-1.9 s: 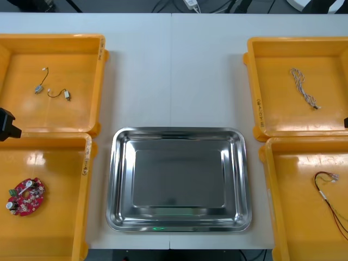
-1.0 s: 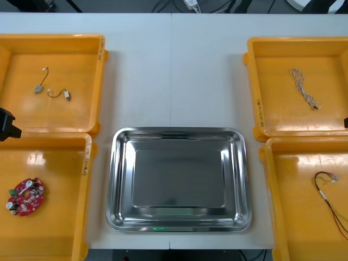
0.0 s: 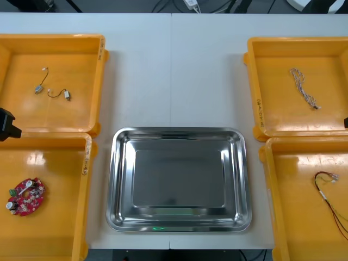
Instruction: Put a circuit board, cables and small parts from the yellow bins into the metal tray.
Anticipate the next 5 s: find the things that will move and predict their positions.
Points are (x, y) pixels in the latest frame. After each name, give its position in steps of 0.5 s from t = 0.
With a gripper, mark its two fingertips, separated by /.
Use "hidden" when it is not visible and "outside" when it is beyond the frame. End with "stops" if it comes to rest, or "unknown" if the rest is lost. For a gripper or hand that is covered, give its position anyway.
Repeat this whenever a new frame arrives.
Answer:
robot's left gripper: (20, 135)/outside (20, 135)/outside (20, 135)/outside (20, 135)/outside (20, 136)/outside (20, 144)/outside (18, 145)/outside (0, 157)/outside outside (9, 168)/outside (10, 179)/outside
robot's right gripper: (345, 125)/outside (345, 125)/outside (345, 125)/outside (345, 125)/outside (345, 125)/outside (346, 131)/outside (339, 150)/outside (331, 171)/outside (318, 183)/(334, 177) (319, 189)/(335, 182) (310, 192)/(325, 184)

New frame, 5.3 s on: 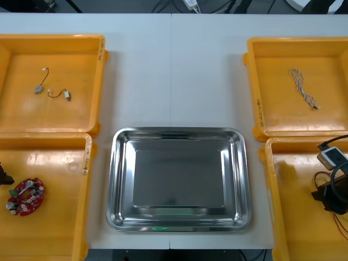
red circuit board: (26, 197) (26, 197) (27, 197) (26, 198) (25, 199) (19, 200) (12, 189) (19, 170) (42, 161) (65, 153) (90, 155)
red, black and yellow wire harness: (331, 202) (330, 202) (330, 202) (329, 199) (332, 193) (340, 180) (346, 163) hidden hidden (331, 116) (331, 116)
robot's left gripper: (13, 182)/outside (23, 184)/(6, 197) (24, 188)/(7, 201) (20, 191)/(13, 196) (17, 192)/(15, 194) (10, 199)/(7, 202) outside (10, 152)/(7, 153) (38, 141)/(34, 141) (61, 134)/(57, 134) (87, 137)/(84, 138)
robot's right gripper: (313, 195)/(328, 187) (311, 196)/(326, 189) (309, 190)/(324, 182) (317, 186)/(318, 186) (318, 188)/(319, 187) (335, 178)/(336, 178) outside outside (323, 106)/(323, 106) stops

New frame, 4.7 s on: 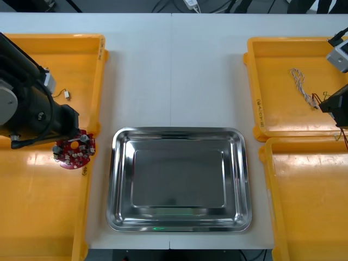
red circuit board: (74, 149) (101, 158) (127, 168) (139, 179) (146, 190) (151, 197) (152, 199) stops
red, black and yellow wire harness: (331, 116) (331, 116) (332, 116) (332, 116) (332, 116) (331, 116) (331, 116) (331, 116) (320, 119) (308, 122) (290, 131)
robot's left gripper: (69, 135)/(66, 135) (97, 140)/(94, 141) (121, 151)/(118, 152) (130, 163)/(127, 164) (139, 176)/(136, 176) (144, 182)/(141, 182) (146, 185)/(143, 185) (155, 182)/(137, 185) (155, 182)/(137, 185) (155, 167)/(136, 169) (136, 140)/(116, 143)
robot's right gripper: (320, 107)/(321, 107) (321, 107)/(321, 106) (321, 107)/(321, 106) (321, 107)/(321, 106) (321, 107)/(321, 106) (321, 107)/(321, 107) (320, 107)/(321, 107) (320, 107)/(320, 107) (318, 108)/(318, 107) (306, 103)/(306, 103) (272, 121)/(272, 121)

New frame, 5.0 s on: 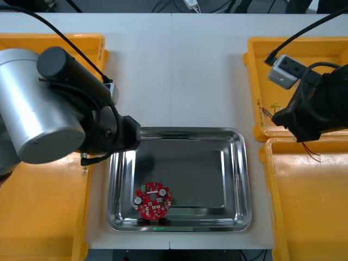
red, black and yellow wire harness: (290, 131) (252, 153) (226, 171) (221, 185) (216, 199) (213, 207) stops
robot's left gripper: (136, 140)/(116, 143) (107, 121)/(88, 121) (81, 106)/(62, 104) (55, 103)/(37, 100) (42, 98)/(25, 94) (29, 92)/(15, 84) (37, 89)/(22, 82) (42, 88)/(28, 80) (43, 87)/(29, 79) (44, 94)/(30, 86) (45, 95)/(31, 88)
robot's right gripper: (272, 121)/(272, 121) (231, 146)/(231, 145) (204, 172)/(204, 172) (201, 188)/(201, 188) (205, 203)/(205, 203) (198, 206)/(198, 206) (193, 208)/(193, 207) (193, 215)/(196, 195) (209, 196)/(214, 177) (238, 141)/(247, 124) (287, 96)/(301, 82)

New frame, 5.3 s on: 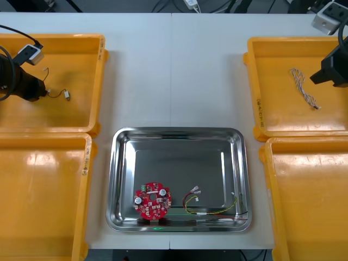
robot's left gripper: (44, 94)/(33, 88) (42, 92)/(39, 91) (40, 94)/(37, 92) (38, 89)/(35, 87) (46, 87)/(42, 85) (84, 85)/(81, 84) (108, 99)/(104, 99) (120, 129)/(116, 129) (136, 141)/(132, 141) (143, 151)/(140, 151) (147, 154)/(144, 154)
robot's right gripper: (313, 80)/(327, 66) (343, 83)/outside (339, 79)/outside (328, 71)/(345, 63) (304, 79)/(319, 73) (299, 81)/(314, 77) (297, 86)/(311, 82) (293, 94)/(307, 89) (291, 92)/(305, 88) (297, 90)/(297, 90) (296, 91)/(296, 91)

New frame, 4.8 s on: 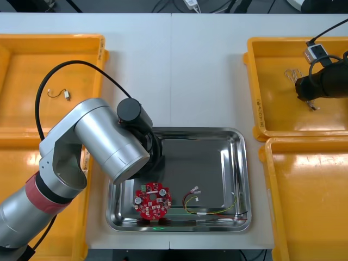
white twisted cable bundle: (301, 89) (302, 93) (323, 88) (310, 76) (270, 93) (232, 121) (207, 135) (202, 148) (198, 154) stops
robot's left gripper: (146, 152)/(143, 153) (148, 154)/(144, 154) (155, 152)/(137, 154) (157, 150)/(139, 151) (138, 141)/(119, 143) (117, 115)/(98, 118) (91, 95)/(73, 101) (81, 91)/(64, 98) (75, 89)/(59, 97) (73, 89)/(57, 96) (72, 88)/(57, 93)
robot's right gripper: (297, 90)/(297, 90) (299, 92)/(300, 92) (320, 87)/(320, 87) (318, 72)/(318, 72) (268, 92)/(268, 92) (231, 122)/(231, 122) (206, 131)/(206, 131) (204, 146)/(204, 146) (201, 151)/(201, 150) (205, 153)/(205, 153) (205, 160)/(206, 143)

